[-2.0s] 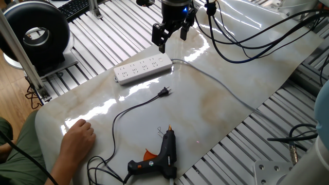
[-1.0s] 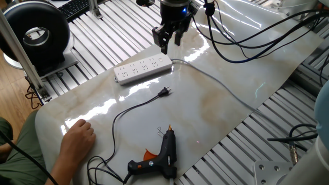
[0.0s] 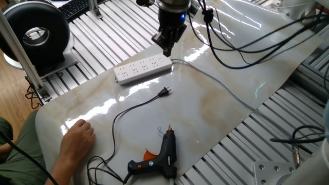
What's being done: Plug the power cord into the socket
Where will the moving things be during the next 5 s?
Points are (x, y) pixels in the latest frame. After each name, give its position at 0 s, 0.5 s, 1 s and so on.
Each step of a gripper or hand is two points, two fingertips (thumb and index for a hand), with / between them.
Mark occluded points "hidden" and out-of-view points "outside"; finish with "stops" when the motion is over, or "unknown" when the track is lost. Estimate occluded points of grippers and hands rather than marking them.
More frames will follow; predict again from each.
black power plug: (164, 92) (163, 93) (157, 97) (150, 102) (172, 97) (152, 105) (154, 106) (162, 108) (176, 108) (167, 107) (175, 97)
human hand: (75, 126)/(83, 120) (106, 128)/(112, 126) (100, 126)/(105, 124) (89, 123)/(95, 121) (113, 125)/(118, 124) (95, 122)/(99, 121) (99, 125)/(104, 124) (101, 122)/(105, 121) (111, 124)/(115, 123) (106, 124)/(111, 123) (117, 128)/(123, 127)
gripper: (166, 56)/(166, 56) (169, 65)/(169, 65) (172, 75)/(172, 75) (172, 80)/(172, 80) (173, 81)/(174, 81) (173, 79)/(174, 79) (175, 76)/(175, 76) (181, 79)/(181, 79) (173, 82)/(176, 79) (157, 91)/(161, 88) (158, 97)/(162, 93)

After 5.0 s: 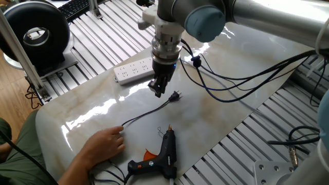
black power plug: (175, 97) (172, 99) (156, 102) (155, 100) (159, 98) (155, 99) (154, 99) (155, 99) (156, 99) (157, 99) (154, 97)
human hand: (117, 128)/(123, 127) (113, 124)/(118, 124) (101, 123)/(105, 122) (101, 120)/(105, 120) (112, 110)/(116, 111) (127, 90)/(131, 90) (139, 86)/(144, 87) (146, 84)/(150, 85) (150, 78)/(154, 79) (153, 72)/(157, 73) (148, 67)/(152, 70)
gripper: (157, 97)/(161, 92) (164, 101)/(167, 95) (167, 102)/(168, 94) (164, 102)/(164, 94) (163, 101)/(162, 93) (163, 100)/(162, 92) (164, 99)/(163, 91) (166, 98)/(165, 90) (165, 99)/(164, 91) (163, 100)/(162, 92) (160, 101)/(160, 93)

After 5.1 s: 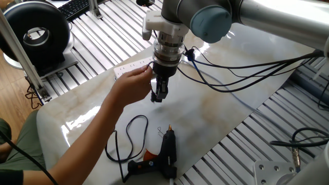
black power plug: (154, 97) (153, 96) (151, 100) (150, 104) (149, 107) (148, 104) (148, 103) (151, 102) (155, 98) (154, 97) (152, 97)
human hand: (147, 66)/(151, 69) (144, 66)/(149, 68) (137, 82)/(142, 84) (129, 101)/(134, 103) (124, 114)/(128, 116) (129, 103)/(134, 102) (127, 99)/(131, 98) (131, 100)/(136, 99) (138, 97)/(143, 99) (142, 90)/(147, 93) (146, 81)/(151, 85)

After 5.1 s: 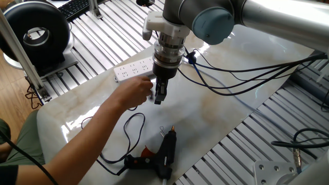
black power plug: (151, 97) (151, 97) (152, 97) (153, 96) (154, 96) (154, 96) (154, 96) (155, 95) (156, 95) (156, 92) (155, 86)
human hand: (147, 79)/(152, 83) (146, 77)/(151, 82) (146, 77)/(150, 81) (147, 77)/(151, 81) (147, 77)/(151, 81) (147, 77)/(151, 82) (146, 79)/(149, 82) (134, 91)/(134, 88) (123, 102)/(119, 93) (92, 131)/(84, 123) (92, 136)/(85, 129)
gripper: (157, 104)/(158, 96) (155, 103)/(156, 96) (153, 103)/(154, 95) (153, 102)/(154, 95) (153, 102)/(154, 95) (153, 102)/(154, 95) (153, 102)/(154, 96) (154, 100)/(154, 98) (156, 97)/(156, 97) (157, 93)/(157, 92) (155, 86)/(155, 86)

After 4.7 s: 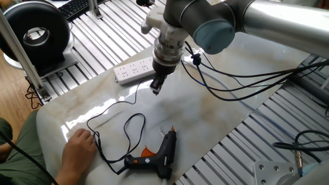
black power plug: (156, 90) (154, 84) (152, 80) (149, 79) (148, 81) (147, 80) (146, 79) (146, 79) (144, 77) (138, 73) (132, 68)
gripper: (157, 91)/(157, 91) (155, 85)/(155, 85) (150, 79)/(150, 78) (151, 79)/(151, 79) (148, 82)/(148, 81) (147, 81)/(148, 81) (146, 80)/(146, 80) (148, 80)/(148, 80) (145, 80)/(145, 80) (139, 74)/(139, 74) (131, 69)/(132, 69)

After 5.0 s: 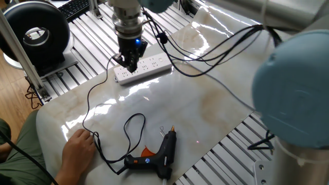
black power plug: (132, 68) (126, 65) (124, 66) (123, 67) (122, 65) stops
gripper: (132, 69)/(132, 69) (126, 67)/(127, 67) (125, 70)/(125, 69) (123, 69)/(123, 69) (122, 67)/(123, 67) (121, 65)/(121, 65) stops

